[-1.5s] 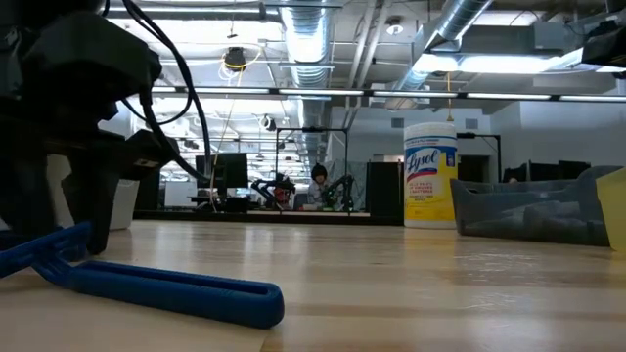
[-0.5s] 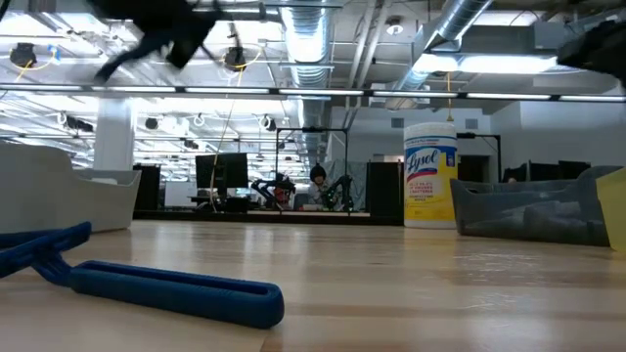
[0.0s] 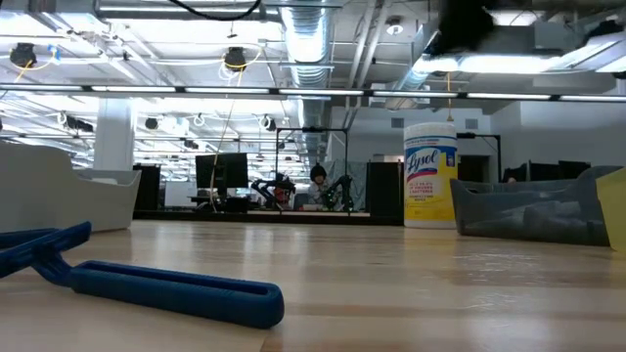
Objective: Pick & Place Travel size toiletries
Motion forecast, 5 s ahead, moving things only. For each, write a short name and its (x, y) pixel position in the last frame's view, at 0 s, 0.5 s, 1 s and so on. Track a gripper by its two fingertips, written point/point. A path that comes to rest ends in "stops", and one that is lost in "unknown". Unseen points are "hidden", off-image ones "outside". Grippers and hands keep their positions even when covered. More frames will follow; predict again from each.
blue disposable razor: hidden hidden hidden hidden hidden hidden hidden hidden (439, 26) (585, 47) hidden
robot's left gripper: outside outside outside outside outside outside outside outside outside outside (301, 4)/outside
robot's right gripper: (445, 45)/(433, 67) outside outside outside outside outside outside outside outside (621, 68)/(613, 70) outside

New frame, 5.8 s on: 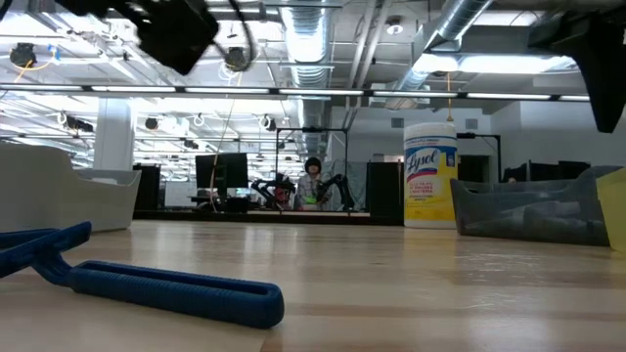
blue disposable razor: (137, 282) (137, 282) (137, 282) (197, 151) (245, 47) hidden hidden hidden hidden hidden hidden
robot's left gripper: (202, 38)/outside (269, 144)/(134, 95) (273, 303)/(170, 326) (247, 318)/(242, 320) outside outside outside outside outside outside outside
robot's right gripper: outside/(611, 129) outside/(595, 128) outside/(594, 128) outside/(574, 123) outside/(463, 11) outside outside outside outside outside outside

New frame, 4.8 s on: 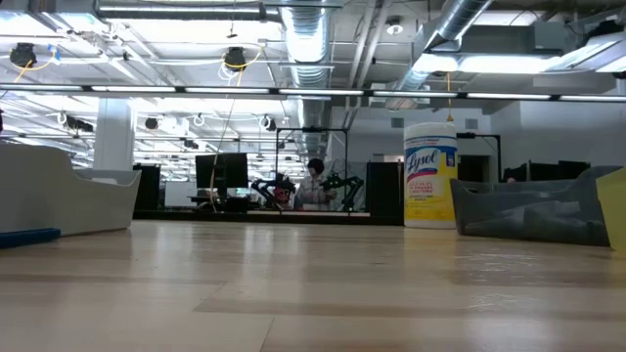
blue razor with clear cap: (12, 240) (12, 240) (12, 240) (12, 240) (12, 240) (12, 240) (12, 240) (11, 240) (13, 240) (24, 240) (25, 240)
robot's left gripper: outside outside outside (206, 12)/outside (142, 27)/outside outside (62, 199)/outside (31, 238)/outside outside outside (143, 142)/(143, 142)

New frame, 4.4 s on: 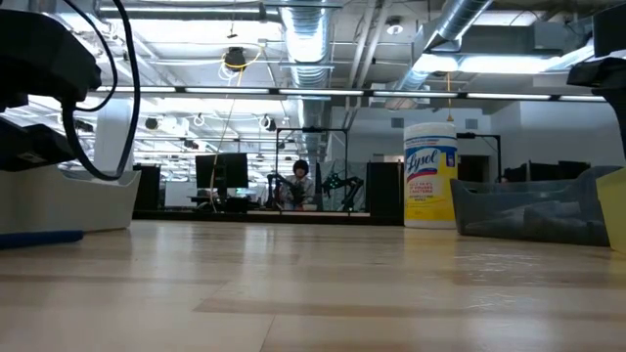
blue razor with clear cap: (23, 240) (25, 240) (26, 240) (26, 240) (26, 240) (26, 240) (26, 240) (26, 240) (27, 240) (32, 241) (37, 242)
robot's left gripper: outside (71, 166)/(70, 166) (105, 198)/(105, 195) (96, 201)/(110, 190) (49, 146)/(53, 143) outside (5, 205)/(7, 205) outside/(7, 202) outside outside (1, 244)/(2, 244)
robot's right gripper: outside outside outside outside/(622, 171) outside/(620, 171) outside/(612, 170) outside/(611, 170) outside/(609, 170) stops

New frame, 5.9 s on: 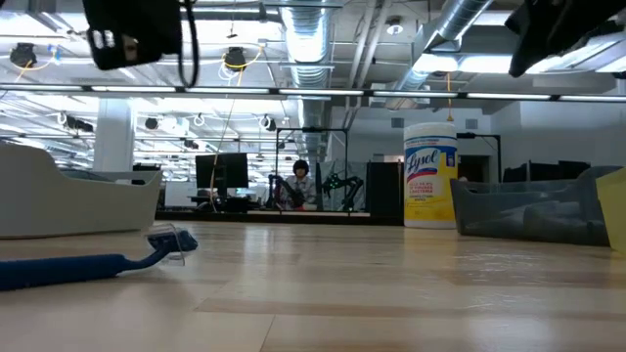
blue razor with clear cap: (86, 266) (86, 266) (86, 266) (104, 244) (203, 146) hidden hidden hidden hidden (498, 44) (585, 80)
robot's left gripper: (177, 51)/(177, 44) (59, 200)/(38, 154) outside outside (178, 166)/(179, 165) (291, 28)/(291, 27) outside outside outside (258, 23)/(263, 9) (211, 37)/(215, 23)
robot's right gripper: (549, 51)/(514, 73) (568, 79)/(526, 97) (538, 84)/(507, 101) (527, 88)/(500, 104) (497, 51)/(472, 78) outside/(369, 14) outside outside outside (459, 62)/(459, 64) outside

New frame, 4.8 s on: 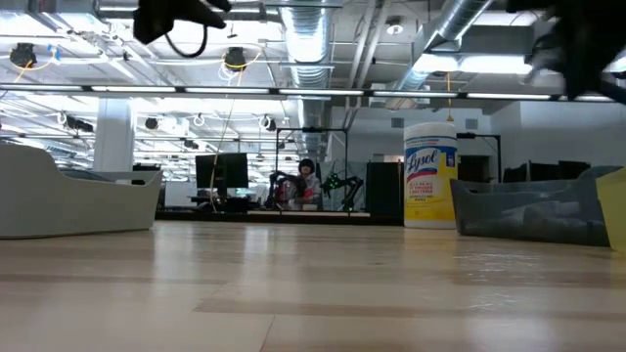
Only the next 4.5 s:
robot's left gripper: (227, 25)/(231, 12) (197, 39)/(201, 24) outside outside outside outside outside outside (70, 9)/outside (73, 6)/outside
robot's right gripper: (566, 92)/(564, 94) outside outside/(575, 50) outside/(538, 3) outside outside outside/(518, 31) (557, 19)/(515, 56) (557, 22)/(515, 59) (552, 41)/(512, 75)

